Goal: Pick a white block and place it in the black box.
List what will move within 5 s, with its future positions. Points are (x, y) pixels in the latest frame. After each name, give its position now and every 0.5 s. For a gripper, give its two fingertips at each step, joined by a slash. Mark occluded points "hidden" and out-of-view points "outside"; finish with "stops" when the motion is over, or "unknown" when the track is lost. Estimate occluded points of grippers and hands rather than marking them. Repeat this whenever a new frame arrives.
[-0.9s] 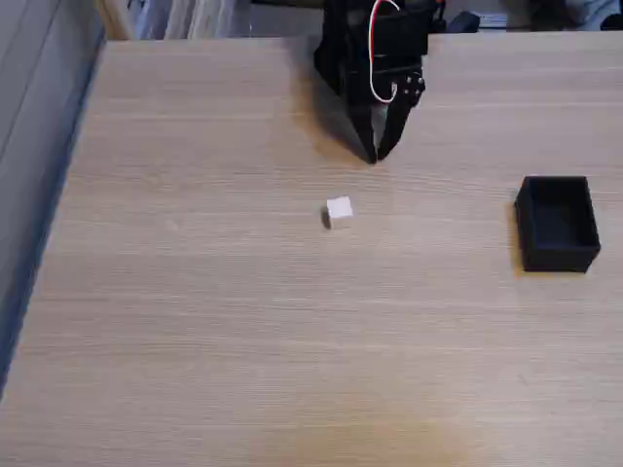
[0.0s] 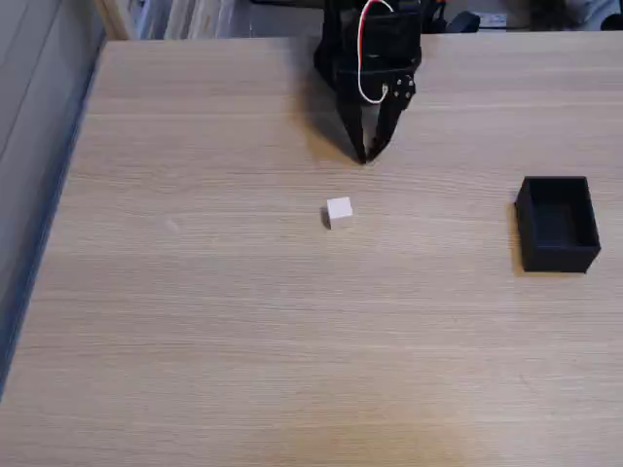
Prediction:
white block: (340, 212) (340, 212) (340, 212) (340, 212) (340, 212) (340, 212) (339, 212) (338, 213) (326, 211) (343, 204) (459, 179)
gripper: (368, 160)/(368, 160) (365, 160)/(365, 160) (363, 161)/(363, 161) (361, 161)/(361, 161) (345, 154)/(375, 155) (317, 183)/(371, 187) (314, 204)/(369, 207) (310, 223)/(361, 226) (315, 221)/(333, 222) (331, 215)/(348, 215) (446, 194)/(464, 189)

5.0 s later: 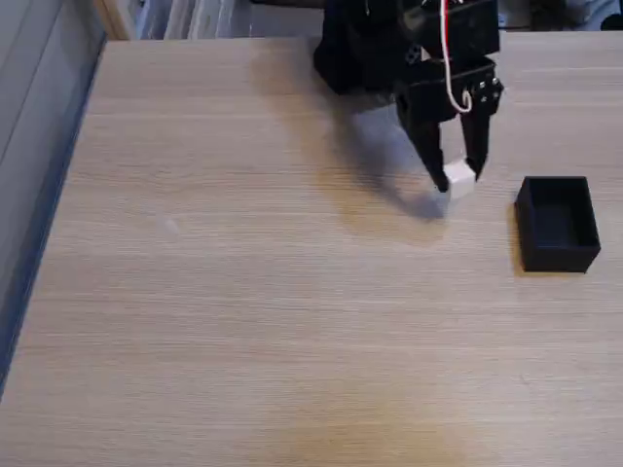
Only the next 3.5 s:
white block: (459, 179) (537, 174) (581, 179) (573, 204) (556, 226) stops
gripper: (446, 194)/(464, 189) (537, 191)/(553, 183) (586, 188)/(602, 179) (575, 202)/(596, 190) (467, 198)/(467, 198) (376, 170)/(376, 170) (364, 160)/(364, 160) (363, 160)/(363, 160)

